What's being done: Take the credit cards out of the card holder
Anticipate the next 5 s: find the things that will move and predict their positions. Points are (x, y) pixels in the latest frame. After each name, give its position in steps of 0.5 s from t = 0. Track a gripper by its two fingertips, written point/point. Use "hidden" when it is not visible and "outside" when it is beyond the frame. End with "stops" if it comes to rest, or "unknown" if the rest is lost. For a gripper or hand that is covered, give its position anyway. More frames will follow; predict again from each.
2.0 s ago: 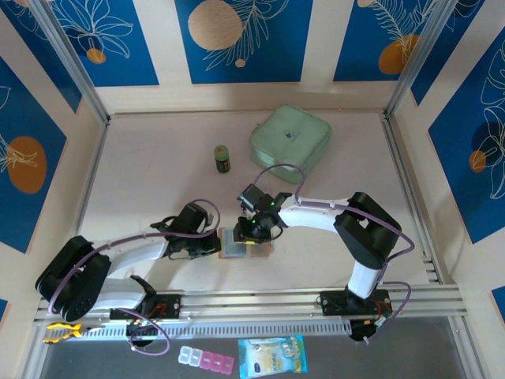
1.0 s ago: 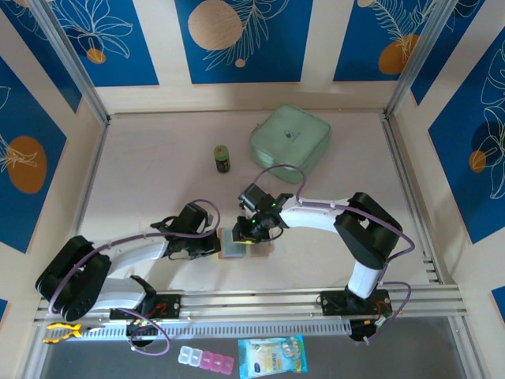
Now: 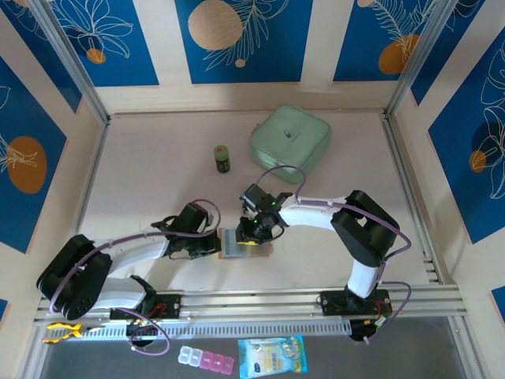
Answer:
robot's left gripper: (219, 248)/(219, 248) (219, 247)/(219, 247) (224, 239)/(227, 237) (229, 238)/(234, 236) (230, 240)/(234, 238) (232, 240)/(235, 238) (240, 234)/(243, 233) (249, 233)/(253, 231) (256, 233)/(263, 230) (255, 232)/(263, 229) (242, 231)/(250, 228)
robot's right gripper: (241, 240)/(247, 241) (242, 240)/(249, 240) (242, 240)/(249, 241) (243, 240)/(249, 241) (243, 240)/(249, 241) (244, 239)/(251, 240) (253, 233)/(260, 234) (263, 229)/(270, 231) (268, 227)/(275, 229) (272, 235)/(279, 237) (271, 236)/(274, 237)

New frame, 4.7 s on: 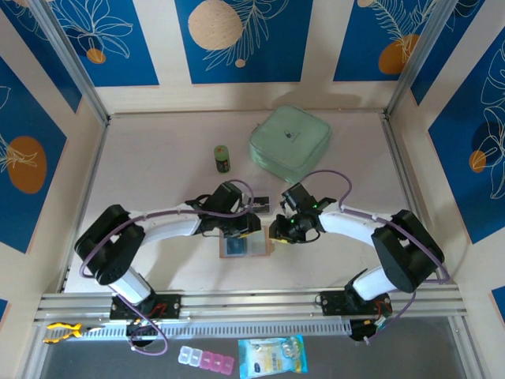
robot's left gripper: (252, 232)/(260, 229) (234, 230)/(241, 227) (216, 236)/(224, 233) (215, 243)/(221, 241) stops
robot's right gripper: (272, 237)/(278, 238) (271, 238)/(273, 239) (270, 238)/(275, 239) (268, 228)/(274, 230) (249, 231)/(255, 232) (237, 237)/(243, 237) (234, 239)/(240, 239) (234, 239)/(240, 240) (237, 240)/(243, 240) stops

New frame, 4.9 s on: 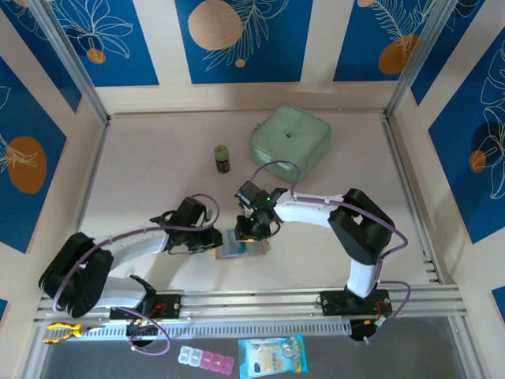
robot's left gripper: (217, 244)/(221, 243) (220, 240)/(222, 239) (229, 240)/(229, 240) stops
robot's right gripper: (240, 239)/(246, 239) (240, 236)/(247, 237) (244, 238)/(250, 238) (243, 236)/(249, 237) (241, 235)/(247, 235) (242, 238)/(248, 239) (240, 238)/(246, 239) (240, 239)/(244, 240) (242, 238)/(244, 238) (248, 237)/(251, 237) (252, 237)/(254, 237)

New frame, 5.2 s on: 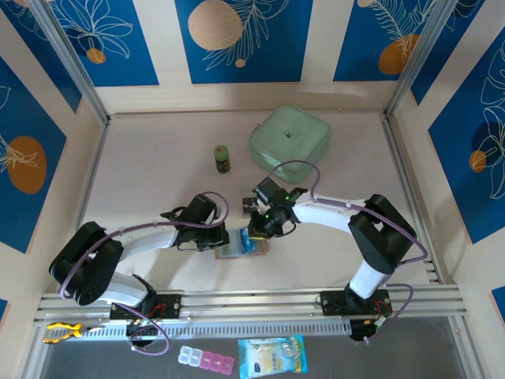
blue credit card: (248, 240) (247, 240) (247, 240) (253, 232) (264, 217) (265, 205) (261, 192) (256, 185) (255, 185) (256, 189) (256, 192)
robot's left gripper: (228, 243)/(228, 243) (228, 242)/(228, 242) (228, 242)/(228, 242) (229, 241)/(229, 241) (228, 241)/(228, 241) (225, 235)/(225, 235) (212, 228)/(213, 227) (206, 225)/(207, 225) stops
robot's right gripper: (252, 235)/(254, 236) (249, 237)/(253, 237) (250, 238)/(252, 238) (256, 230)/(257, 230) (269, 217)/(270, 217) (271, 205)/(271, 204) (267, 190)/(267, 189) (261, 182)/(261, 181) (262, 183)/(262, 183) (262, 190)/(262, 190) (260, 191)/(260, 188)

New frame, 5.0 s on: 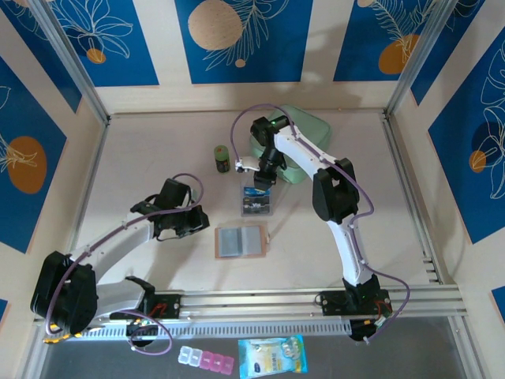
robot's left gripper: (206, 225)/(207, 224) (206, 225)/(207, 224) (207, 226)/(209, 225) (210, 226)/(211, 226) (213, 232)/(214, 231) (216, 242)/(217, 242) (218, 246)/(218, 246) stops
robot's right gripper: (260, 191)/(260, 188) (257, 177)/(257, 176) (257, 186)/(257, 186) (256, 178)/(256, 178) (247, 208)/(247, 207) (235, 227)/(236, 226) (232, 234)/(239, 234) (231, 239)/(239, 240) (229, 241)/(236, 242) (233, 242)/(240, 243) (237, 241)/(243, 242)

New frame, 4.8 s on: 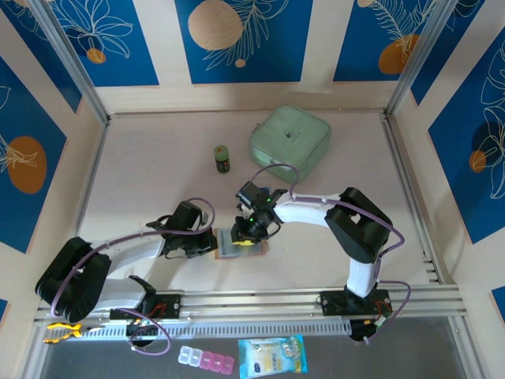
robot's left gripper: (217, 247)/(217, 247) (216, 241)/(218, 241) (224, 244)/(228, 241) (229, 240)/(233, 238) (235, 235)/(239, 234) (245, 236)/(249, 235) (253, 239)/(260, 236) (251, 236)/(259, 233) (234, 237)/(241, 234) (218, 241)/(222, 239) (220, 244)/(223, 243)
robot's right gripper: (236, 241)/(243, 242) (239, 242)/(245, 243) (239, 242)/(245, 243) (239, 239)/(245, 239) (245, 235)/(250, 236) (256, 229)/(262, 231) (264, 227)/(270, 229) (264, 228)/(270, 230) (248, 230)/(254, 231) (236, 235)/(242, 236) (234, 238)/(240, 238)

